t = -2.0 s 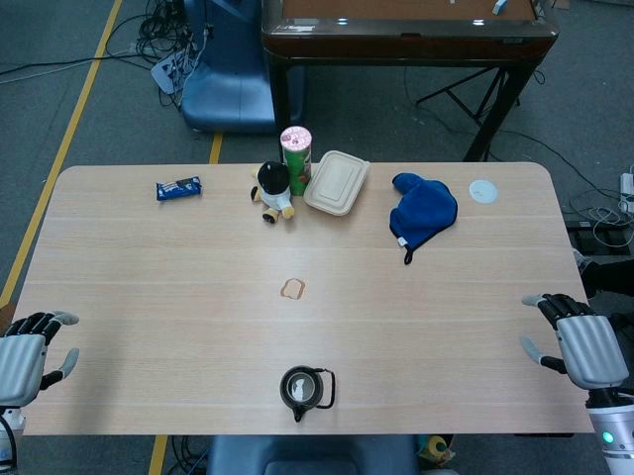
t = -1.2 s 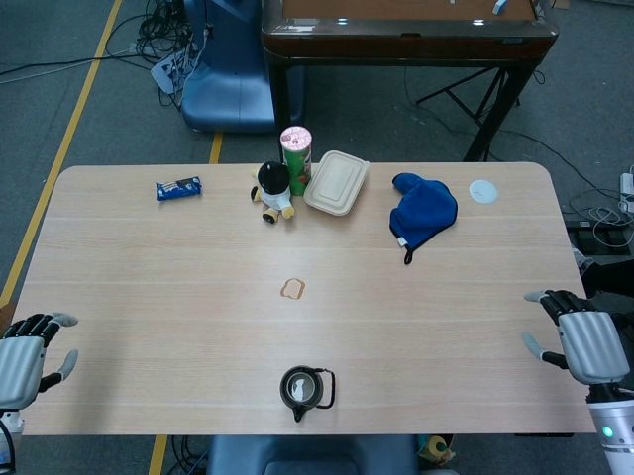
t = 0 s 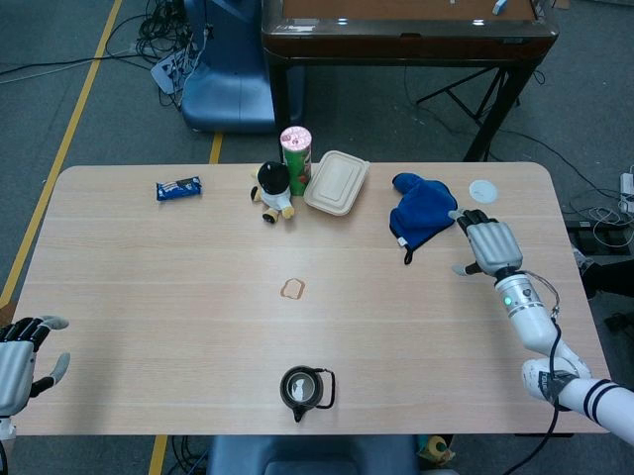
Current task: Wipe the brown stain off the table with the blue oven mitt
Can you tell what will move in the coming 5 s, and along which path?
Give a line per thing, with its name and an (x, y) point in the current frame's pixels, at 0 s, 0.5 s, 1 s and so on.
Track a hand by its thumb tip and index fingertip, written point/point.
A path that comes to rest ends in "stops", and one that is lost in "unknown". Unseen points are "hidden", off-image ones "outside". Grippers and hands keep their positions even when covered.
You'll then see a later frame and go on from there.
blue oven mitt: (423, 211) (423, 211) (423, 211) (423, 211) (423, 211) (423, 211) (423, 212) (419, 217) (418, 220) (418, 220) (412, 234)
left robot hand: (67, 354)/(67, 324) (65, 352)/(65, 323) (59, 353)/(58, 323) (52, 355)/(51, 326) (52, 356)/(52, 326) (52, 357)/(51, 328) (54, 358)/(54, 328) (61, 356)/(60, 325) (62, 355)/(62, 324) (56, 359)/(55, 328) (55, 360)/(54, 330)
right robot hand: (454, 268)/(449, 214) (442, 245)/(440, 192) (428, 239)/(427, 187) (415, 240)/(414, 190) (419, 242)/(418, 193) (421, 248)/(420, 200) (422, 259)/(419, 212) (419, 272)/(411, 223) (424, 272)/(411, 218) (418, 255)/(408, 203) (411, 270)/(399, 219)

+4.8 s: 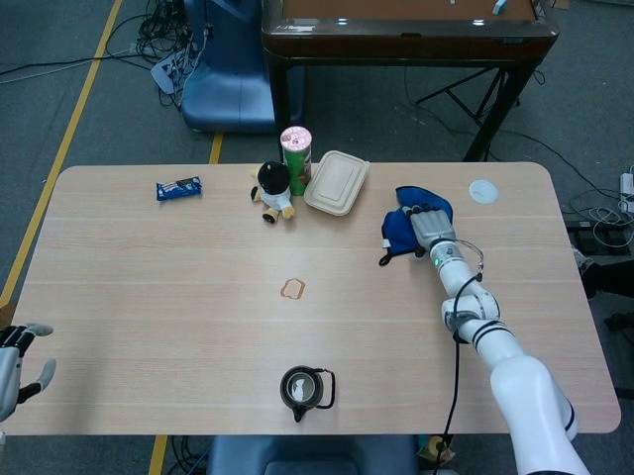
blue oven mitt: (417, 222) (405, 251) (404, 260) (404, 260) (389, 266) (341, 268) (303, 284) (293, 293) (304, 284) (298, 284) (275, 305)
left robot hand: (54, 360)/(52, 331) (58, 359)/(57, 329) (60, 360)/(60, 329) (59, 361)/(58, 330) (56, 361)/(55, 331) (50, 364)/(48, 335) (45, 366)/(43, 336) (41, 368)/(39, 338) stops
right robot hand: (411, 258)/(403, 209) (410, 287)/(392, 234) (416, 286)/(399, 231) (410, 282)/(395, 231) (392, 271)/(385, 239) (346, 271)/(339, 243) (308, 286)/(296, 260) (295, 296)/(279, 273) (305, 287)/(289, 266) (298, 289)/(281, 268) (278, 311)/(260, 290)

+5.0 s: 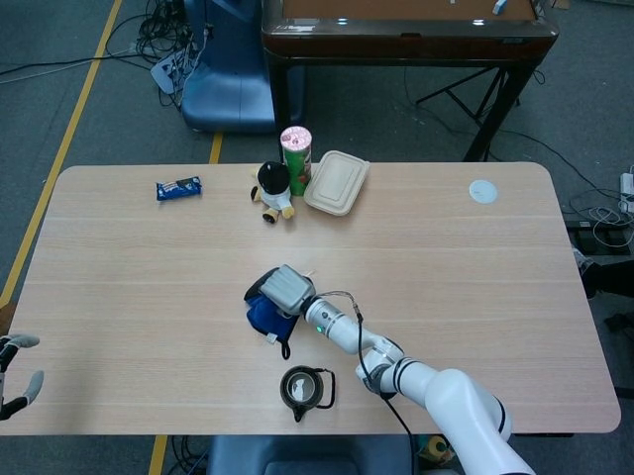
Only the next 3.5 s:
blue oven mitt: (275, 305) (309, 277) (292, 292) (308, 294) (360, 282) (382, 281) stops
left robot hand: (42, 372)/(39, 341) (42, 372)/(40, 341) (43, 371)/(41, 341) (47, 369)/(45, 339) (50, 368)/(49, 337) (53, 365)/(52, 334) (57, 361)/(57, 330) (65, 359)/(66, 329)
right robot hand: (278, 311)/(260, 290) (310, 279)/(294, 258) (295, 298)/(278, 277) (312, 300)/(296, 277) (365, 288)/(349, 252) (403, 286)/(385, 232) (456, 283)/(450, 221) (528, 312)/(536, 244)

